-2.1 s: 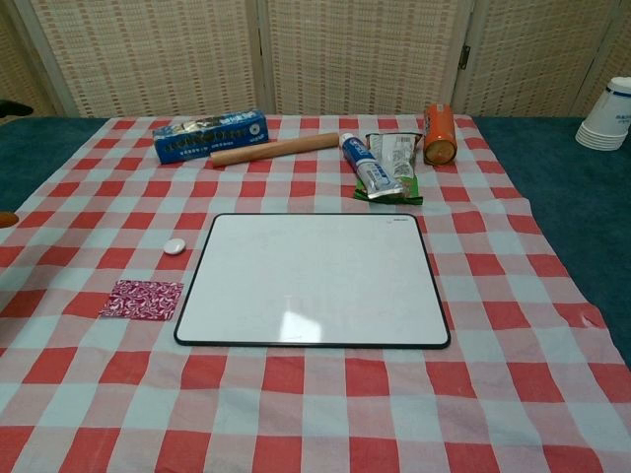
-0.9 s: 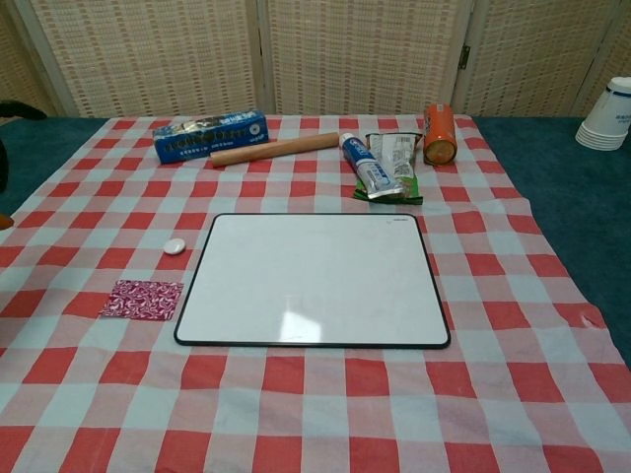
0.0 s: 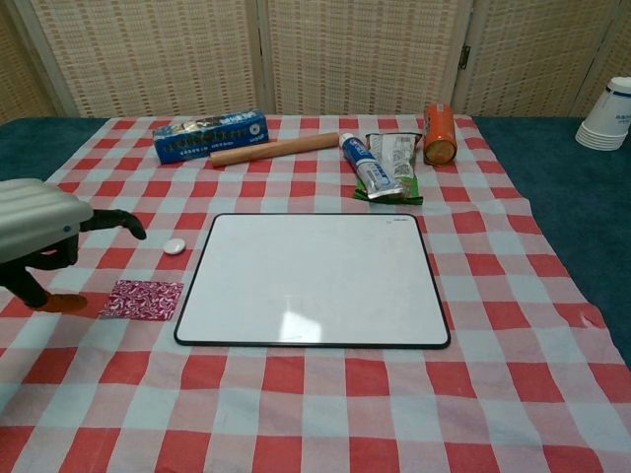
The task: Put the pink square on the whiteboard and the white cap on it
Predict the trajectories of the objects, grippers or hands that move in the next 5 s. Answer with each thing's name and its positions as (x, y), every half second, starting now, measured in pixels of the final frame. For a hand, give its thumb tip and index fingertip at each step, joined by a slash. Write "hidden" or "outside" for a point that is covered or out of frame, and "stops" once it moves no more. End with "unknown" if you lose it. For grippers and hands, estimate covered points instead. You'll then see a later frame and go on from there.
pink patterned card: (142, 300) (142, 300) (142, 300) (142, 300) (142, 300) (142, 300) (142, 300) (142, 300) (143, 296) (169, 277) (233, 260)
robot hand: (83, 303)/(142, 236) (97, 312)/(147, 243) (121, 305)/(162, 243) (127, 314)/(161, 260) (131, 319)/(161, 268) (133, 321)/(161, 271) (132, 324)/(159, 277) (131, 322)/(156, 279) (132, 317)/(154, 276) (156, 296)/(178, 257) (221, 277)/(241, 240)

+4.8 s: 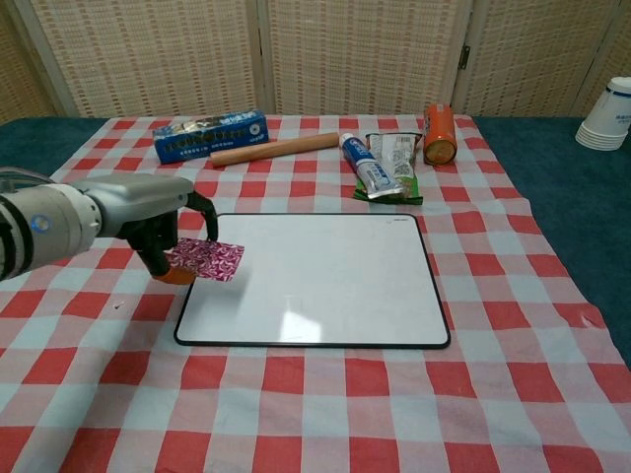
pink patterned card: (204, 259) (276, 260) (321, 259) (312, 257) stops
robot hand: (192, 277)/(213, 239) (265, 277)/(283, 242) (312, 275)/(326, 241) (300, 276)/(320, 225) (187, 229)/(204, 191) (159, 241)/(173, 209) (179, 253)/(191, 224) (174, 259)/(185, 231) (174, 260)/(183, 235) (174, 259)/(182, 236) (174, 251)/(182, 230)

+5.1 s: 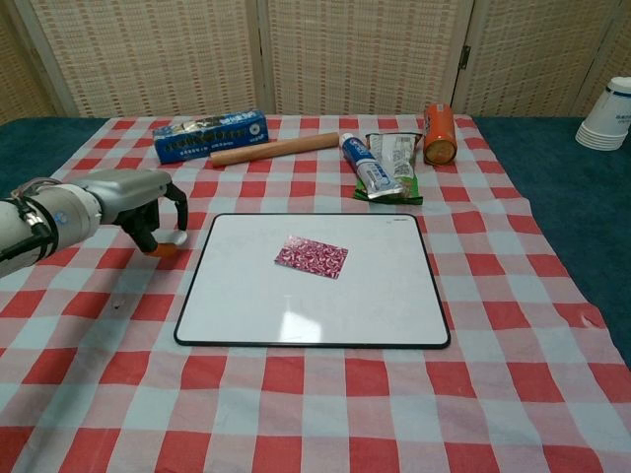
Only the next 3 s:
round white cap: (175, 237) (280, 226) (354, 245) (334, 240) (326, 249) stops
robot hand: (175, 249)/(182, 229) (275, 237)/(288, 217) (350, 256)/(361, 236) (331, 251)/(341, 232) (318, 255)/(334, 227) (308, 240)/(340, 179) (173, 187)/(192, 120)

